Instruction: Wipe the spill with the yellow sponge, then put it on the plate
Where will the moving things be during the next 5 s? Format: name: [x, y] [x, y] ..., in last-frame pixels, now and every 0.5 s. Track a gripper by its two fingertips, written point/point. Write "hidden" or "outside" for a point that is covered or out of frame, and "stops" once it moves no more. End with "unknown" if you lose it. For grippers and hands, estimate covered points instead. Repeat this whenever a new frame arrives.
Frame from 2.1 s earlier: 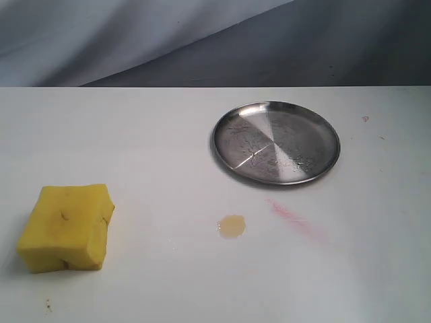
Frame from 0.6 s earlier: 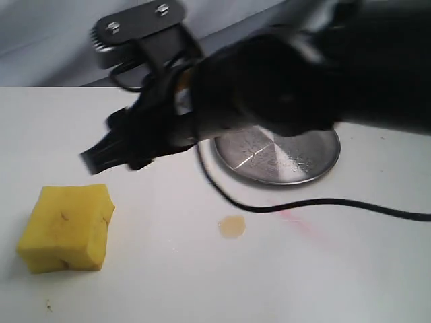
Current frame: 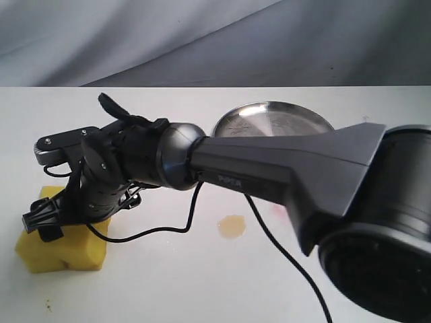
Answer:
yellow sponge: [66, 228] [83, 212] [126, 172] [171, 193] [216, 214] [191, 215] [200, 229] [259, 251] [262, 233] [212, 238] [258, 268]
robot's right gripper: [40, 226]/[99, 203] [64, 222]/[75, 219] [113, 166]/[122, 161] [280, 216]/[288, 212] [262, 239]/[269, 236] [184, 201]/[189, 199] [157, 229]/[162, 225] [275, 256]/[281, 253] [257, 218]/[262, 217] [158, 248]/[163, 244] [310, 254]/[315, 252]

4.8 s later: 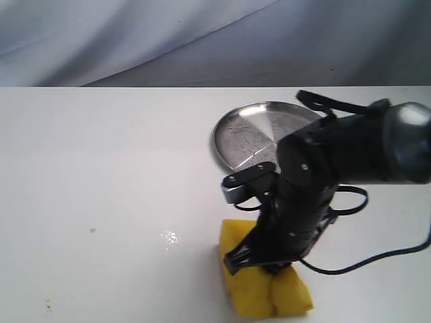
yellow sponge: [263, 269] [251, 267] [238, 265] [226, 263] [254, 159] [271, 101] [279, 132] stops
robot's right gripper: [263, 265]/[268, 262] [303, 232]/[308, 231] [205, 215]/[209, 212] [225, 259]/[230, 255] [282, 194]/[287, 192] [274, 82]/[279, 81] [270, 120]/[288, 121] [292, 93]/[320, 93] [360, 82]/[360, 82] outside outside

